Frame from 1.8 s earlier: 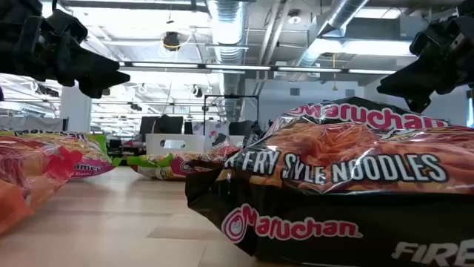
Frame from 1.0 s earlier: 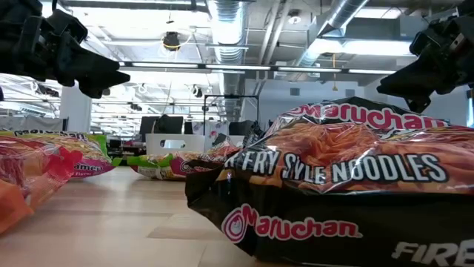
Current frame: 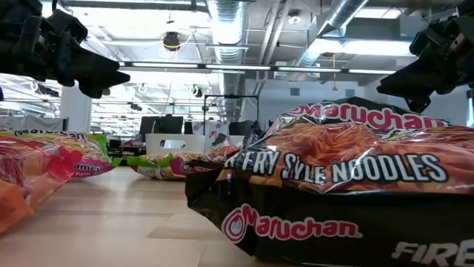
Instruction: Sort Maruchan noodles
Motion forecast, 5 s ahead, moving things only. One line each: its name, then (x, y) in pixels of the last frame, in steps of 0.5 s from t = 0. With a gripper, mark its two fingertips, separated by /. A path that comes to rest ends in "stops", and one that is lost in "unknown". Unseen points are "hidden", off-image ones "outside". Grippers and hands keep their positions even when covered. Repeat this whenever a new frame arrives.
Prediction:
robot's right gripper: (381, 83)/(377, 90) (381, 83)/(377, 90) (381, 83)/(377, 90) (381, 83)/(377, 90) (379, 73)/(375, 81) outside/(382, 2) outside outside outside/(358, 13) (329, 27)/(339, 50) (318, 76)/(335, 94)

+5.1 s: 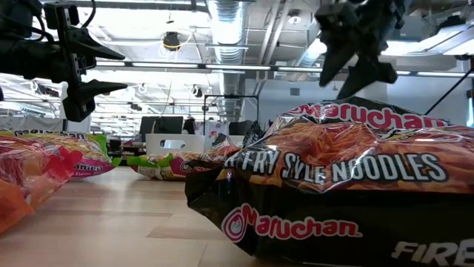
red-orange ramen packet: hidden hidden hidden hidden hidden (345, 103) (331, 98) (318, 92) (311, 113) hidden hidden
robot's right gripper: (319, 85)/(337, 102) (325, 130)/(345, 139) (328, 162)/(350, 166) (336, 165)/(342, 166) (343, 137)/(343, 137) (332, 90)/(332, 90) (324, 80)/(324, 80) (316, 83)/(316, 83) (313, 105)/(313, 105) (310, 118)/(310, 118) (312, 124)/(311, 124)

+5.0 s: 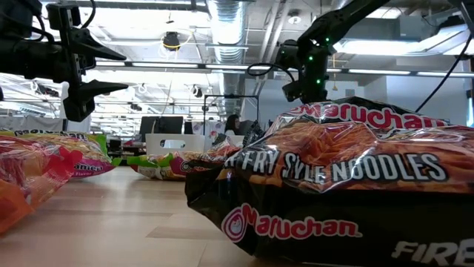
robot's right gripper: (312, 124)/(311, 124) (316, 122)/(316, 122) (320, 124)/(320, 124) (324, 124)/(323, 124) (320, 127)/(319, 125) (321, 130)/(321, 128) (325, 135)/(325, 133) (329, 136)/(328, 131) (325, 139)/(325, 135) (322, 137)/(323, 132) (317, 120)/(318, 115)

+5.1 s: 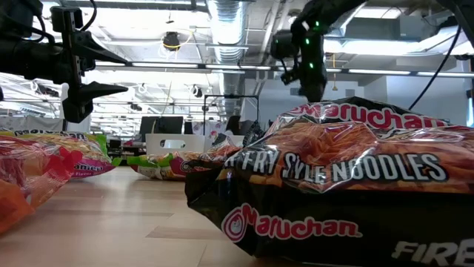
robot's left gripper: (126, 87)/(125, 63) (125, 87)/(124, 62) (124, 62)/(119, 36) outside outside (97, 24)/outside (79, 56)/(85, 34) (71, 82)/(78, 67) (57, 110)/(62, 103) (57, 140)/(64, 145) (57, 148)/(65, 154)
robot's right gripper: (313, 113)/(315, 108) (310, 93)/(313, 89) (307, 79)/(313, 75) (304, 61)/(315, 63) (298, 44)/(311, 51) (296, 44)/(309, 50) (296, 44)/(309, 50) (296, 44)/(308, 50) stops

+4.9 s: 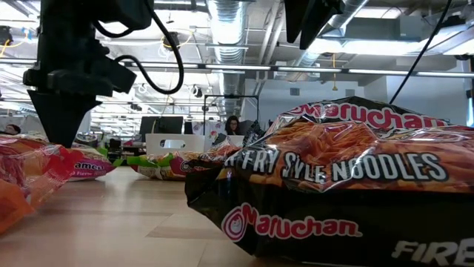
pink and green ramen packet: (64, 161) (68, 162) (71, 163) (98, 167) (97, 164) (94, 163) (94, 163) (94, 163) (93, 164) (113, 166) (120, 165)
pink and green ramen packet: (178, 165) (178, 165) (178, 165) (178, 165) (178, 165) (178, 165) (178, 165) (178, 165) (178, 165) (181, 165) (189, 165)
robot's left gripper: (55, 146)/(63, 153) (69, 152)/(71, 153) (65, 154)/(67, 155) (72, 172)/(73, 171) (97, 142)/(97, 142) (90, 139)/(90, 139) (78, 136)/(77, 132) (95, 137)/(97, 127) (95, 152)/(96, 145) (98, 170)/(100, 171) (98, 168)/(98, 168)
robot's right gripper: (292, 43)/(305, 50) (292, 43)/(305, 50) (292, 43)/(305, 50) (292, 43)/(305, 50) (291, 44)/(304, 51) (287, 46)/(300, 53) (284, 43)/(297, 52) stops

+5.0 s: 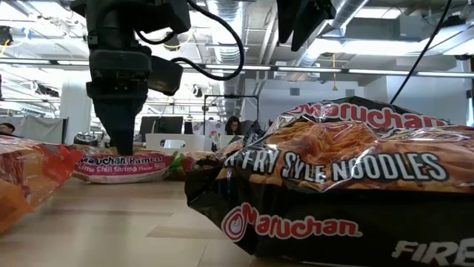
pink and green ramen packet: (120, 165) (129, 128) (141, 96) (166, 84) (181, 89) (185, 116) (188, 134) (187, 139) (186, 146) stops
robot's left gripper: (98, 168)/(98, 168) (114, 111)/(114, 111) (147, 84)/(147, 84) (173, 73)/(173, 73) (184, 86)/(184, 86) (187, 114)/(187, 114) (189, 131)/(189, 131) (188, 138)/(188, 139) (188, 133)/(187, 137) (186, 99)/(188, 99) (175, 59)/(177, 54)
robot's right gripper: (283, 43)/(296, 52) (279, 43)/(293, 52) (272, 40)/(286, 50) (266, 45)/(283, 54) (267, 58)/(283, 64) (270, 68)/(285, 72) (271, 69)/(285, 73) (271, 69)/(286, 73) (272, 69)/(287, 73) (273, 67)/(284, 73) (296, 77)/(306, 84)

